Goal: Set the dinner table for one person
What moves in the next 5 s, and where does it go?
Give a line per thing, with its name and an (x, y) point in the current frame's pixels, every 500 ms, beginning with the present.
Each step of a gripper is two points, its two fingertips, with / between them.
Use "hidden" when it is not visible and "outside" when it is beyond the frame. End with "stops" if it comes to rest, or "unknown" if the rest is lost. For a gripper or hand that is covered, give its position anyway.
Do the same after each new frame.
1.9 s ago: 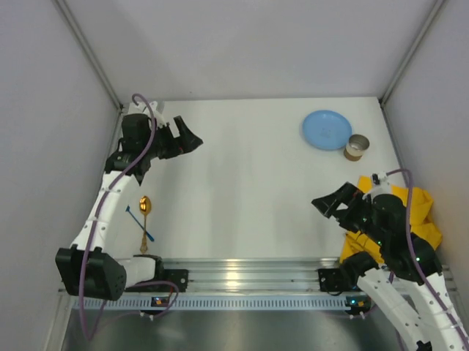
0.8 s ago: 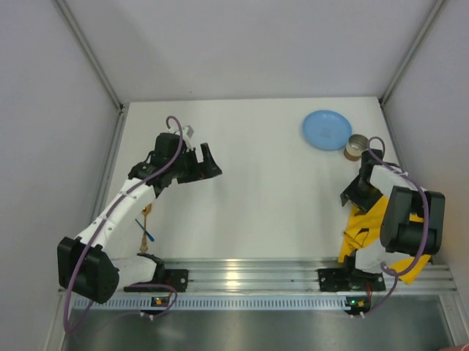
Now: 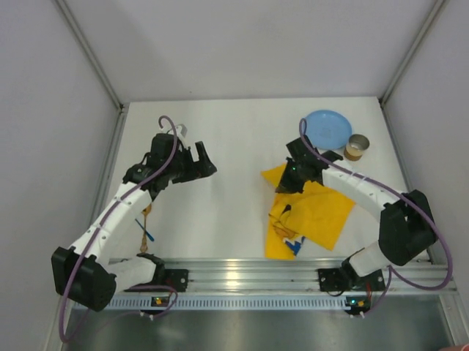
yellow placemat: (308, 211) (274, 206) (260, 204) (261, 204) (262, 203) (258, 201) (255, 204) stops
blue plate: (327, 129) (327, 129) (327, 129) (327, 129) (327, 129) (327, 129) (327, 129) (327, 129) (327, 129) (324, 127) (319, 121)
metal cup: (356, 147) (356, 147) (356, 147) (356, 147) (356, 147) (356, 147) (356, 147) (356, 147) (356, 147) hidden (356, 116)
robot's left gripper: (193, 174)/(215, 169) (192, 179)/(215, 173) (199, 204)/(221, 198) (220, 199)/(222, 199) (223, 195)/(223, 195) (192, 175)/(192, 175) (182, 184)/(182, 184) (162, 183)/(185, 175) (161, 178)/(179, 161) (165, 179)/(182, 165) (166, 167)/(181, 154)
robot's right gripper: (278, 191)/(279, 191) (232, 179)/(252, 192) (288, 193)/(309, 206) (293, 206)/(314, 218) (287, 221)/(287, 221) (324, 220)/(324, 220) (327, 223)/(327, 224) (317, 204)/(340, 218) (331, 153)/(350, 171) (327, 135)/(340, 154) (331, 133)/(333, 137)

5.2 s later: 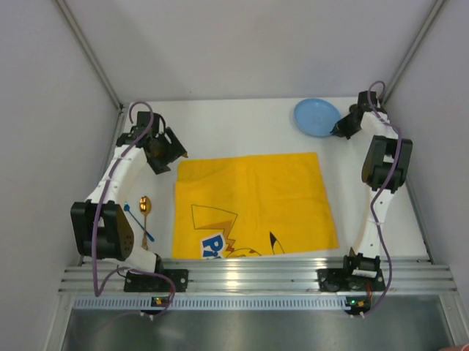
blue plate: (317, 118) (282, 116) (247, 183) (244, 206) stops
metal cup: (356, 116) (356, 116) (356, 116) (356, 116) (356, 116) (357, 117) (358, 116) (358, 115) (356, 114) (336, 120) (309, 140)
robot's left gripper: (170, 169)/(186, 156) (174, 171)/(191, 160) (171, 187)/(188, 176) (168, 188)/(185, 178) (175, 188)/(192, 178) (184, 169)/(200, 159) (187, 162)/(203, 153) (189, 159)/(204, 151) (187, 162)/(203, 154) (179, 171)/(195, 163) (145, 198)/(161, 185)
robot's right gripper: (331, 134)/(331, 134) (304, 128)/(304, 129) (279, 210)/(279, 210) (260, 208)/(282, 212) (325, 99)/(340, 115) (346, 113)/(356, 130) (349, 109)/(356, 126) (370, 96)/(377, 114) (362, 114)/(367, 124) (352, 121)/(352, 121) (316, 144)/(316, 145)

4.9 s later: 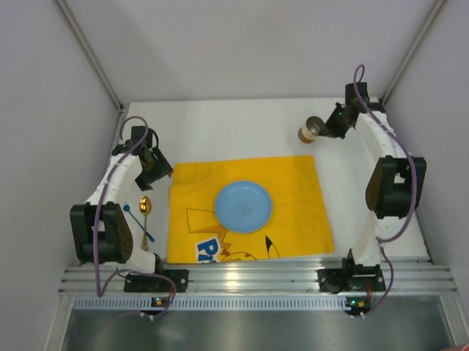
metal cup: (311, 129) (302, 169) stops
blue fork: (138, 222) (138, 222) (138, 222) (138, 222) (137, 217) (133, 203) (175, 193) (196, 205) stops
gold spoon: (144, 223) (144, 223) (144, 223) (144, 223) (146, 220) (149, 211) (168, 209) stops
robot's left gripper: (152, 187)/(168, 176) (137, 210)/(153, 196) (126, 219)/(140, 204) (124, 224)/(135, 211) (134, 217)/(134, 217) (126, 197)/(126, 197) (174, 185)/(174, 185) (198, 198)/(198, 198) (183, 201)/(198, 198) (172, 174)/(181, 170) (166, 174)/(174, 171)
robot's right gripper: (322, 134)/(322, 134) (311, 171)/(312, 172) (301, 159)/(322, 167) (306, 149)/(328, 157) (306, 153)/(327, 160) (307, 150)/(328, 158) (312, 158)/(333, 166) (320, 162)/(341, 172) (325, 164)/(346, 174) (323, 165)/(343, 175) (322, 167)/(343, 177)

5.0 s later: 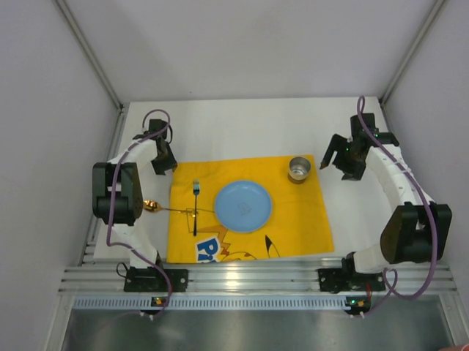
yellow placemat: (248, 210) (248, 210) (248, 210) (246, 208) (243, 207) (243, 207) (243, 207) (236, 207) stops
blue plate: (243, 207) (243, 207) (243, 207) (240, 206) (237, 204) (237, 204) (237, 204) (231, 204) stops
metal cup: (299, 170) (299, 170) (298, 169) (296, 168) (293, 167) (293, 167) (293, 167) (288, 169) stops
blue fork: (196, 208) (196, 208) (195, 208) (193, 207) (191, 205) (191, 205) (191, 205) (183, 205) (179, 204) (178, 204) (173, 202)
gold spoon: (169, 209) (169, 209) (169, 209) (167, 209) (165, 207) (165, 207) (165, 207) (159, 206) (156, 205) (154, 204) (146, 198)
robot's left gripper: (166, 174)/(173, 171) (173, 173)/(179, 170) (175, 171)/(175, 171) (168, 166)/(168, 166) (158, 169)/(171, 162) (148, 191)/(158, 181) (159, 217)/(167, 206) (158, 208)/(159, 206) (151, 207)/(156, 202) (149, 206)/(154, 201) (139, 200)/(139, 200)

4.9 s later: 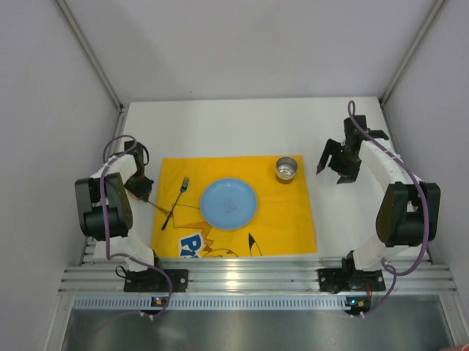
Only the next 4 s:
blue fork: (174, 203) (166, 190) (187, 210) stops
gold spoon: (149, 202) (128, 177) (157, 194) (184, 195) (238, 202) (273, 205) stops
robot's left gripper: (145, 200)/(145, 200) (122, 172)/(122, 172) (154, 188)/(154, 188) (184, 166)/(184, 166) (262, 185)/(262, 185) (271, 198)/(274, 197) (276, 185)/(295, 184) (161, 187)/(190, 179) (140, 188)/(166, 181)
robot's right gripper: (318, 173)/(338, 182) (318, 171)/(337, 180) (319, 172)/(338, 181) (320, 170)/(339, 179) (326, 172)/(347, 183) (329, 183)/(351, 194) (322, 183)/(344, 193) (309, 184)/(329, 183) (312, 194)/(331, 191)

